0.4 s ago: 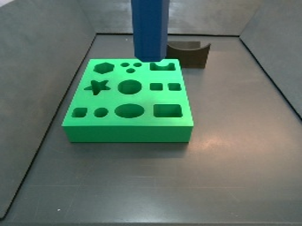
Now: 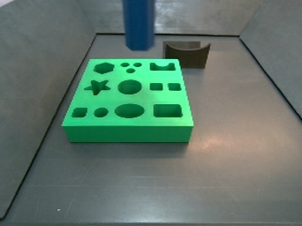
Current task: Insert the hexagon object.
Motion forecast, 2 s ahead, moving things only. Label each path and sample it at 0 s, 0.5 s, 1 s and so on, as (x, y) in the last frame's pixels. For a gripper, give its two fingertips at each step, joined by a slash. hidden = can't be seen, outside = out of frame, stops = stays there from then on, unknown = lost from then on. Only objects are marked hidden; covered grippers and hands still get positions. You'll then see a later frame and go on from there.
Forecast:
blue hexagonal peg: (139, 6) (114, 9) (97, 23) (96, 32) (96, 38)
robot gripper: outside outside (83, 0)/(107, 3) (81, 12)/(105, 17) (82, 19)/(105, 25)

